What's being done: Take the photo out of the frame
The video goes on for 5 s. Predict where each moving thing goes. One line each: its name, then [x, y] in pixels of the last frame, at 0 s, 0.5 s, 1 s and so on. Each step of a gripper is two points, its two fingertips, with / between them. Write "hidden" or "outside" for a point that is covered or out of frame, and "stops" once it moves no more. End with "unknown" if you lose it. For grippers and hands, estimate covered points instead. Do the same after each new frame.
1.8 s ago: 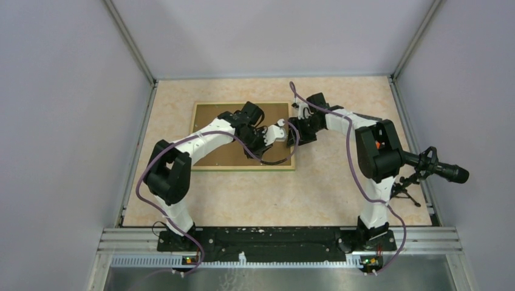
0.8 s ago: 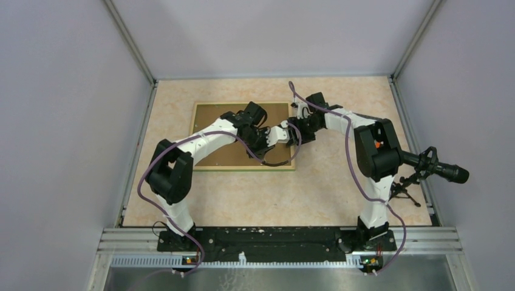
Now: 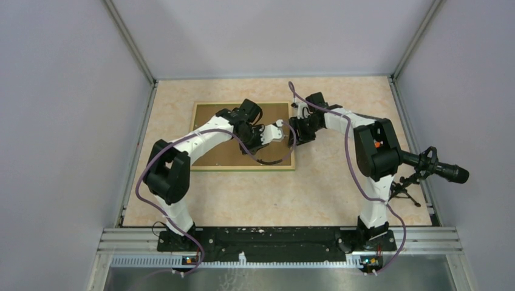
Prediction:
wooden picture frame with brown backing: [242, 136] [244, 132] [249, 122] [249, 121] [250, 122] [255, 131] [260, 135] [262, 137] [258, 144] [249, 158] [241, 172]
thin screwdriver: [273, 138] [245, 119] [240, 132] [204, 120] [194, 120] [196, 120] [203, 119] [205, 119] [204, 120] [203, 121] [201, 122]
robot's left gripper: [254, 152]/[254, 154] [240, 129]/[241, 131] [238, 134]/[239, 136] [204, 118]/[205, 119] [195, 119]/[197, 119] [198, 119]/[199, 119] [205, 119]/[206, 120] [207, 119]/[208, 119] [204, 118]/[205, 118] [201, 121]/[202, 122] [200, 122]/[202, 122]
robot's right gripper: [289, 146]/[296, 145] [295, 129]/[298, 127] [290, 108]/[301, 102] [255, 136]/[262, 129] [249, 148]/[254, 143] [267, 162]/[269, 157] [306, 144]/[317, 139] [321, 140]/[335, 141] [317, 134]/[325, 136] [297, 122]/[297, 122] [288, 135]/[288, 134]

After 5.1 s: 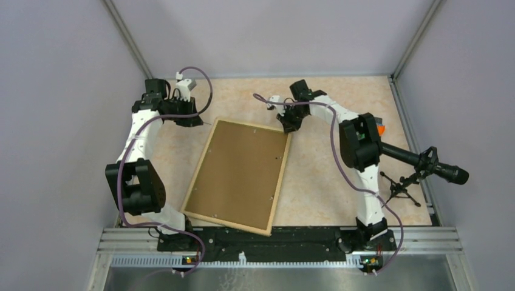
wooden picture frame with brown backing: [239, 175] [233, 163] stops
thin screwdriver: [200, 122] [207, 127] [237, 148] [249, 160] [254, 152] [259, 144] [263, 138] [261, 137] [256, 151] [261, 168] [264, 169]
robot's left gripper: [201, 122]/[202, 123] [204, 122]/[206, 123] [242, 154]/[243, 155] [251, 160]/[251, 162] [258, 140]/[259, 141] [260, 140]/[261, 141] [263, 138]/[264, 139] [260, 134]/[261, 135] [256, 151]/[256, 152] [262, 175]/[262, 176] [263, 172]/[263, 173]
robot's right gripper: [285, 131]/[285, 131] [271, 124]/[279, 114] [289, 140]/[300, 134] [292, 152]/[302, 148] [294, 164]/[304, 160] [295, 165]/[305, 160] stops

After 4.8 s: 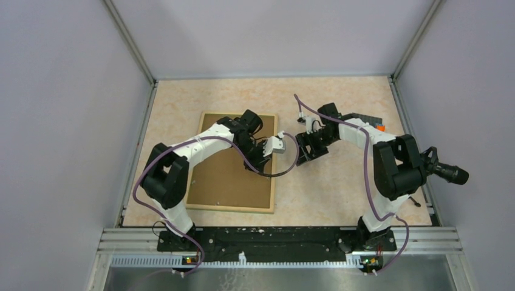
wooden picture frame with brown backing: [233, 163] [233, 163] [233, 163] [233, 163] [233, 163] [233, 163] [231, 158] [229, 156] [227, 154] stops
thin screwdriver: [264, 170] [264, 168] [265, 167] [258, 158] [246, 143] [228, 130] [220, 130] stops
robot's left gripper: [263, 172]/[263, 174] [264, 169]/[264, 171] [263, 168]/[263, 170] [258, 167]/[258, 169] [251, 158]/[251, 160] [225, 123]/[227, 124] [222, 129]/[224, 130] [220, 130]/[222, 131] [223, 129]/[224, 130] [224, 127]/[225, 128] [218, 127]/[219, 128]
robot's right gripper: [298, 164]/[308, 160] [298, 164]/[309, 159] [298, 164]/[309, 159] [297, 163]/[308, 158] [290, 155]/[302, 152] [274, 156]/[284, 155] [270, 139]/[273, 138] [262, 123]/[269, 120] [271, 163]/[285, 154] [271, 171]/[278, 166] [280, 143]/[280, 143]

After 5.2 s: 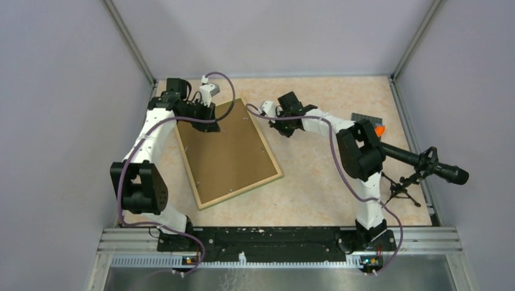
wooden picture frame with brown backing: [224, 150] [226, 149] [227, 148] [228, 146] [229, 151] [221, 161] [220, 162] [218, 160] [215, 157] stops
thin screwdriver: [217, 129] [217, 129] [217, 129] [216, 129] [216, 131] [217, 139] [235, 152] [255, 160] [259, 158] [262, 155] [264, 157]
robot's left gripper: [218, 129]/[220, 129] [219, 130]/[220, 131] [219, 129]/[221, 130] [217, 128]/[218, 129] [217, 130]/[218, 131] [217, 135]/[218, 136] [241, 158]/[241, 160] [253, 165]/[253, 167] stops
robot's right gripper: [281, 134]/[282, 133] [273, 139]/[280, 131] [270, 159]/[278, 153] [278, 144]/[279, 143] [278, 131]/[278, 131] [260, 128]/[265, 119] [280, 140]/[290, 135] [271, 154]/[281, 152] [268, 130]/[275, 129] [264, 143]/[273, 142] [266, 144]/[272, 142]

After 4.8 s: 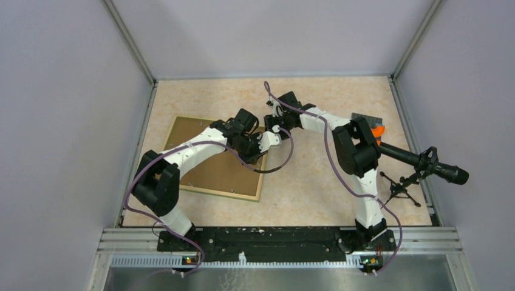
wooden picture frame with brown backing: [215, 157] [215, 157] [215, 157] [218, 153] [226, 142] stops
thin screwdriver: [264, 156] [265, 159] [264, 159] [263, 154] [260, 141] [253, 138] [258, 140] [263, 146] [269, 148] stops
robot's left gripper: [256, 161]/[256, 163] [255, 164]/[255, 166] [252, 164]/[252, 166] [247, 159]/[247, 161] [242, 156]/[242, 158] [240, 151]/[241, 152] [243, 156]/[243, 158] [249, 159]/[249, 161] stops
robot's right gripper: [264, 144]/[272, 142] [266, 143]/[271, 143] [267, 143]/[270, 143] [267, 143]/[270, 142] [271, 117]/[275, 117] [280, 131]/[290, 129] [275, 155]/[285, 151] stops

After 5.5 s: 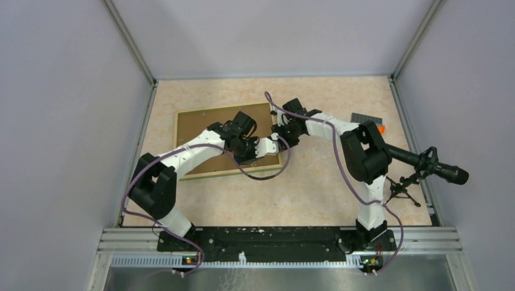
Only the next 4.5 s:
wooden picture frame with brown backing: [225, 141] [225, 141] [225, 141] [224, 139] [226, 135] [228, 131] [230, 128] [229, 132] [227, 137] [222, 142]
thin screwdriver: [267, 152] [271, 147] [270, 146] [268, 140] [253, 140] [236, 140] [225, 143] [234, 151] [250, 159] [262, 162]
robot's left gripper: [250, 162]/[250, 164] [255, 158]/[255, 160] [252, 157]/[253, 159] [250, 152]/[251, 154] [232, 140]/[233, 142] [217, 144]/[218, 145] [211, 154]/[212, 156] [214, 162]/[215, 164] [234, 170]/[234, 172] [250, 177]/[250, 179]
robot's right gripper: [275, 153]/[281, 151] [276, 153]/[280, 151] [276, 152]/[280, 151] [277, 147]/[280, 146] [282, 121]/[292, 117] [285, 140]/[295, 138] [283, 150]/[291, 149] [280, 145]/[287, 144] [275, 143]/[284, 142] [264, 141]/[273, 139]

